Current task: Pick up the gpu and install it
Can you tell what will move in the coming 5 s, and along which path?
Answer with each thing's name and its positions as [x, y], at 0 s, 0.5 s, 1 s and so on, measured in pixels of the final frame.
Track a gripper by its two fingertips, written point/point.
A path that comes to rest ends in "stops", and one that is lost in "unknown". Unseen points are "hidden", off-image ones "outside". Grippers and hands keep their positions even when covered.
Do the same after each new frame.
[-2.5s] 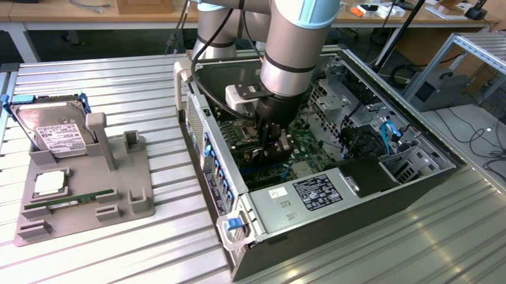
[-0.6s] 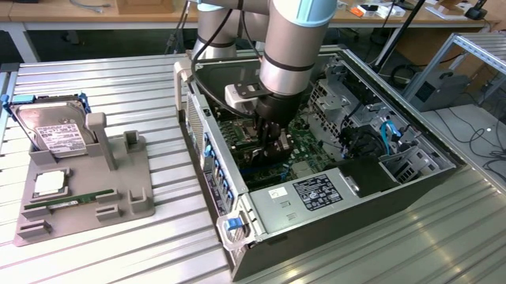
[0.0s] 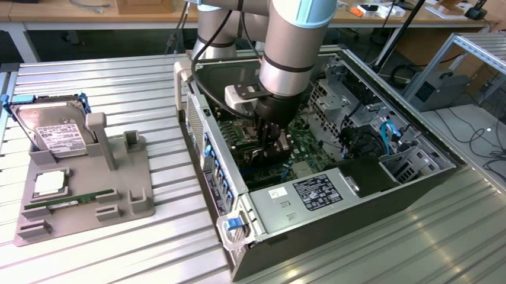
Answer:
gripper: [261, 154]/[264, 161] [261, 154]/[264, 161] [258, 148]/[267, 166] [261, 140]/[270, 158] [263, 132]/[271, 147] [270, 139]/[271, 141] [286, 137]/[286, 137] [302, 134]/[302, 134] [302, 134]/[302, 134] [283, 140]/[283, 140] [265, 146]/[265, 146]

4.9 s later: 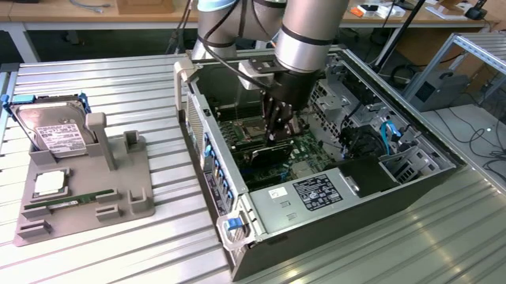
gripper: [270, 144]/[270, 145] [258, 146]/[259, 147] [253, 148]/[253, 148] [252, 149]/[252, 149] [251, 150]/[251, 150] [250, 152]/[250, 152] [250, 152]/[250, 152] [249, 151]/[249, 151] [249, 153]/[249, 153] [248, 153]/[248, 153] [244, 153]/[244, 154]

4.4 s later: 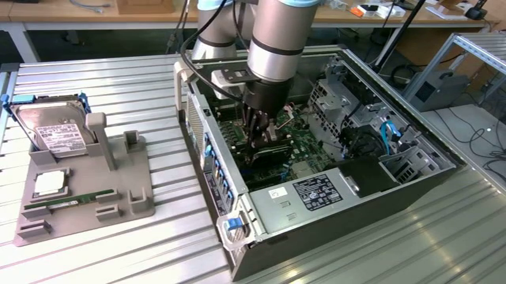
gripper: [249, 153]/[249, 153] [245, 153]/[245, 154] [242, 154]/[242, 154] [239, 155]/[240, 155] [237, 158]/[237, 158] [236, 160]/[237, 160] [241, 158]/[241, 159] [247, 152]/[247, 152] [263, 148]/[263, 148] [272, 145]/[272, 145] [276, 139]/[276, 139]

